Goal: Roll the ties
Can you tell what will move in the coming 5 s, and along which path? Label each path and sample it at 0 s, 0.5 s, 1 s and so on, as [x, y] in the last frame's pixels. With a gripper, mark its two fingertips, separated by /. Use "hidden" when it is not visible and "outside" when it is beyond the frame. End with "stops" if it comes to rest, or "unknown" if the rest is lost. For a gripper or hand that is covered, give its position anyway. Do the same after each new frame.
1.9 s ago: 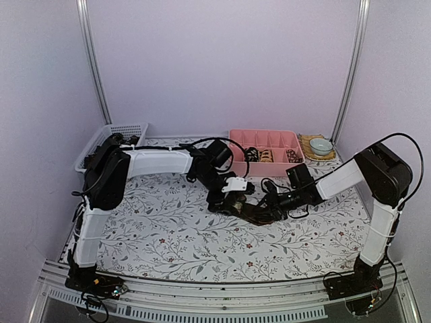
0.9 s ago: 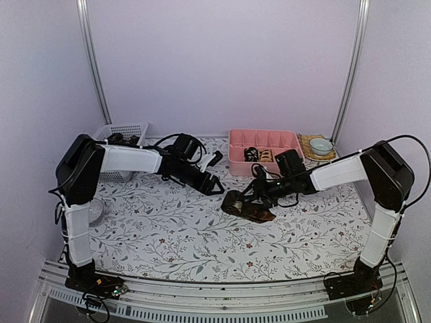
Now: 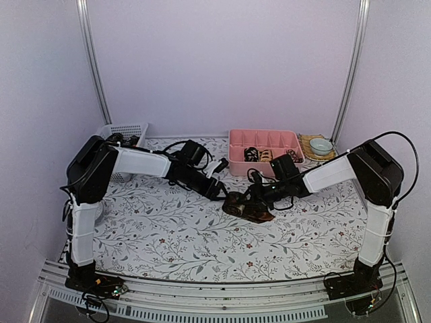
robot's left gripper: [219, 194]/[229, 198] [220, 202]/[230, 203] [224, 207]/[234, 203] [229, 206]/[236, 201] [228, 203]/[242, 200] [227, 204]/[241, 203] [228, 206]/[234, 204] [229, 204]/[233, 203] [227, 198]/[233, 200] [233, 201]/[239, 205] [234, 202]/[239, 207]
robot's right gripper: [238, 202]/[244, 207] [238, 203]/[242, 207] [238, 204]/[243, 208] [238, 205]/[242, 209] [237, 205]/[241, 210] [237, 205]/[241, 209] [238, 205]/[241, 209] [238, 204]/[243, 210] [258, 195]/[265, 201] [260, 197]/[266, 203] [250, 199]/[255, 210]

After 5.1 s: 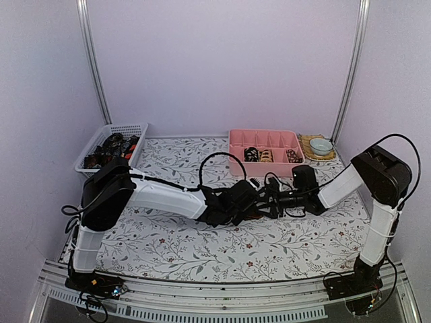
robot's left gripper: [234, 202]/[239, 207] [237, 203]/[242, 208] [235, 205]/[242, 212] [223, 203]/[239, 213] [222, 213]/[238, 212] [227, 214]/[240, 209] [228, 210]/[241, 206] [230, 210]/[238, 208] [232, 210]/[234, 209] [214, 204]/[232, 202] [223, 188]/[235, 209]
robot's right gripper: [249, 198]/[254, 210] [243, 196]/[247, 210] [243, 202]/[245, 211] [244, 205]/[246, 214] stops

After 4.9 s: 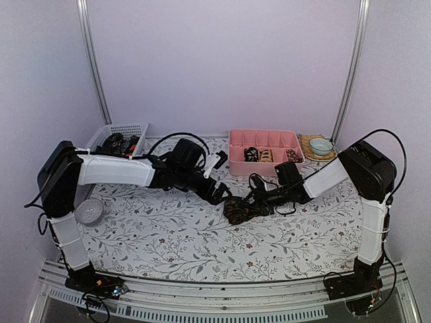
robot's left gripper: [213, 184]/[231, 197] [230, 197]/[235, 221] [228, 195]/[233, 221] [228, 199]/[232, 213] [230, 197]/[236, 211] [225, 186]/[237, 210] [231, 172]/[235, 201] [239, 189]/[236, 215] [239, 189]/[236, 214] [239, 193]/[236, 217] [238, 199]/[237, 212]

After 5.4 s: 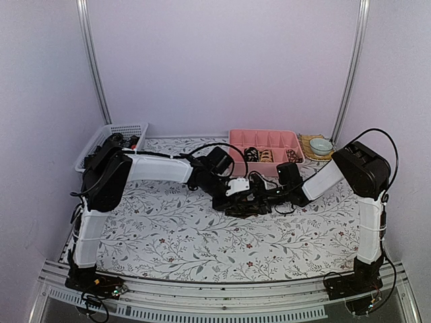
robot's left gripper: [235, 200]/[236, 210] [232, 199]/[234, 211] [232, 199]/[235, 211] [233, 207]/[234, 217] [229, 207]/[230, 218] [227, 204]/[231, 215] [226, 203]/[232, 216] [222, 201]/[230, 215] [225, 203]/[233, 220] stops
robot's right gripper: [238, 204]/[243, 211] [238, 205]/[243, 212] [238, 205]/[243, 213] [238, 207]/[243, 216] [240, 210]/[244, 217] [242, 214]/[244, 217] [243, 216]/[243, 216] [241, 216]/[241, 217] [237, 217]/[241, 224] [237, 213]/[242, 223] [238, 211]/[242, 220]

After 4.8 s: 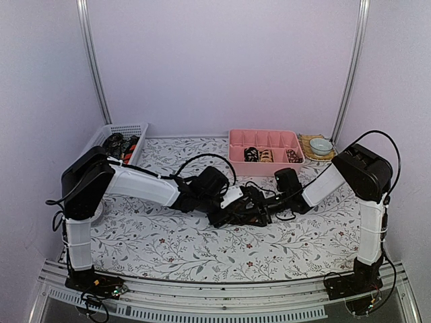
dark brown patterned tie: [240, 213] [238, 211] [237, 210] [237, 210] [237, 210] [237, 210] [237, 210] [237, 211] [235, 212] [232, 213] [230, 214]
robot's left gripper: [225, 203]/[233, 220] [223, 202]/[234, 224] [206, 184]/[223, 189] [216, 207]/[229, 201] [229, 212]/[239, 206] [231, 211]/[239, 206] [233, 211]/[237, 208] [229, 210]/[235, 208] [229, 211]/[233, 210] [230, 214]/[234, 213] [228, 217]/[235, 215]
robot's right gripper: [237, 211]/[242, 222] [238, 211]/[241, 220] [237, 211]/[240, 219] [238, 211]/[240, 219] [238, 211]/[240, 218] [238, 212]/[240, 218] [238, 212]/[240, 219] [240, 207]/[246, 214] [234, 212]/[250, 200] [230, 227]/[244, 208] [230, 228]/[239, 214]

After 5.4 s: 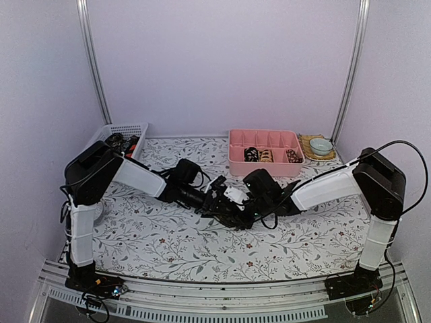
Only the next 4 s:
dark brown patterned tie: [228, 215] [227, 217] [226, 219] [223, 207] [213, 189] [187, 174] [166, 165] [159, 162] [161, 161]
pink divided organizer box: [265, 153] [265, 153] [265, 153] [265, 153] [265, 153] [265, 153] [261, 158] [243, 177] [217, 202]
robot's left gripper: [224, 216]/[233, 213] [229, 221]/[235, 218] [230, 225]/[233, 223] [225, 222]/[228, 220] [212, 193]/[216, 192] [184, 176]/[189, 177] [166, 167]/[171, 166] [161, 164]/[166, 164] [160, 163]/[165, 161]
robot's right gripper: [226, 222]/[233, 211] [227, 226]/[233, 214] [228, 230]/[235, 216] [230, 231]/[243, 209] [251, 156]/[273, 146] [269, 151]/[288, 149] [258, 165]/[274, 164] [238, 201]/[252, 194] [198, 226]/[219, 219]

